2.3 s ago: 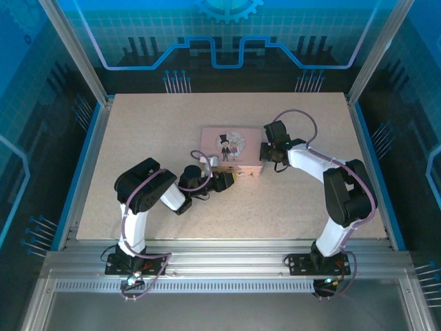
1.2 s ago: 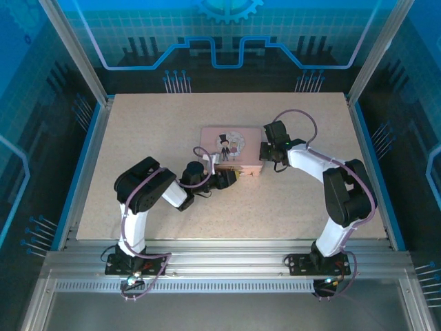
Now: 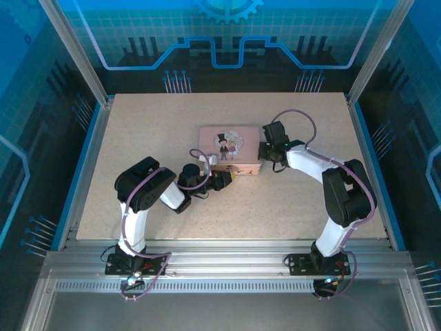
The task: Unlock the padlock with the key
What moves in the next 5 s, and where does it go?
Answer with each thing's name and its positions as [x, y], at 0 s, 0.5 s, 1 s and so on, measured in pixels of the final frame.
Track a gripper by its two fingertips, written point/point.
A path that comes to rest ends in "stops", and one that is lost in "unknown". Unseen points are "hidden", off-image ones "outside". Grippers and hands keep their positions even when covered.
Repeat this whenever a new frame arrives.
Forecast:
robot's left gripper: [232, 175]/[234, 175] [231, 175]/[233, 175] [228, 177]/[230, 176] [230, 175]/[231, 174] [231, 173]/[232, 171] [231, 173]/[232, 171] [231, 172]/[233, 170] [232, 170]/[234, 169] [233, 169]/[234, 168] stops
robot's right gripper: [266, 151]/[267, 151] [272, 156]/[272, 156] [276, 167]/[277, 167] [269, 176]/[269, 176] [266, 177]/[266, 177] [263, 161]/[263, 161] [262, 175]/[262, 176] [248, 184]/[249, 184] [242, 179]/[242, 179] [239, 176]/[239, 176] [239, 175]/[239, 176]

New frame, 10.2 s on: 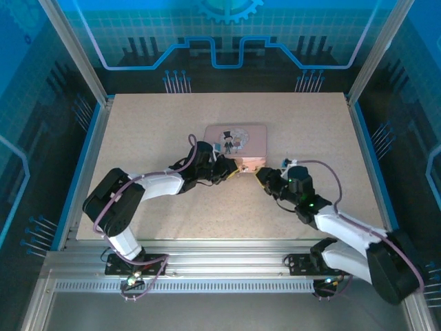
robot's right gripper: [255, 172]/[257, 175] [268, 184]/[273, 187] [253, 185]/[263, 184] [243, 184]/[252, 180] [238, 179]/[246, 174] [236, 181]/[244, 176] [234, 179]/[242, 174] [237, 175]/[237, 175] stops

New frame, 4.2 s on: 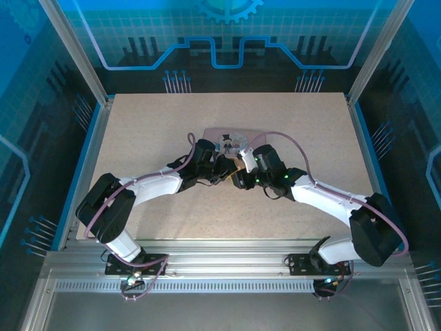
robot's left gripper: [235, 170]/[237, 169] [234, 170]/[236, 169] [234, 171]/[235, 169] [234, 171]/[235, 170] [234, 171]/[235, 170] [234, 171]/[235, 169] [233, 170]/[234, 169] [228, 180]/[232, 177] [222, 180]/[227, 175] [214, 178]/[219, 172] [214, 180]/[219, 174]
robot's right gripper: [233, 177]/[239, 173] [235, 174]/[237, 174] [233, 178]/[239, 175] [235, 178]/[242, 174] [233, 178]/[241, 174] [232, 176]/[239, 173] [235, 174]/[235, 174] [233, 183]/[233, 183] [232, 185]/[233, 185] stops

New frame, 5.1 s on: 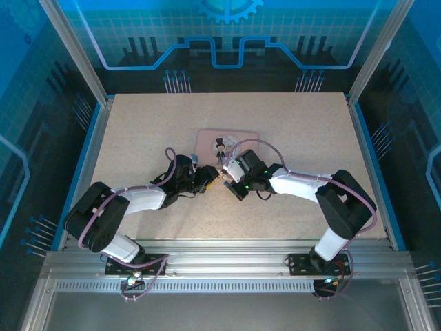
robot's left gripper: [214, 180]/[219, 174] [211, 184]/[218, 177] [199, 191]/[215, 181] [196, 196]/[212, 186] [193, 199]/[210, 188] [193, 200]/[210, 189] [193, 199]/[209, 188] [190, 198]/[206, 186] [190, 196]/[206, 184] [191, 191]/[208, 180] [190, 190]/[206, 179]
robot's right gripper: [231, 188]/[232, 188] [234, 186]/[234, 186] [234, 185]/[234, 185] [234, 186]/[234, 185] [236, 184]/[236, 184] [233, 180]/[233, 179] [230, 181]/[230, 180] [230, 183]/[231, 183] [246, 169]/[246, 169] [277, 156]/[277, 155] [288, 161]/[288, 160]

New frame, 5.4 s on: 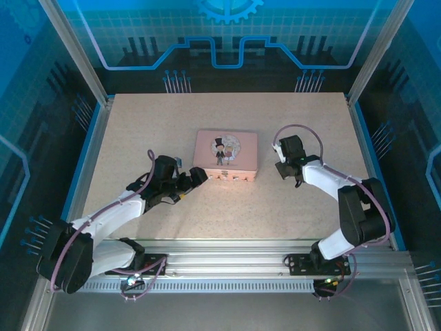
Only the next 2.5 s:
robot's left gripper: [189, 190]/[205, 178] [188, 188]/[204, 176] [180, 179]/[197, 167] [150, 151]/[173, 145] [135, 168]/[158, 163] [139, 158]/[162, 156]
robot's right gripper: [288, 164]/[289, 164] [286, 166]/[290, 164] [285, 154]/[297, 150] [285, 149]/[312, 146] [294, 160]/[319, 158] [288, 159]/[311, 157]

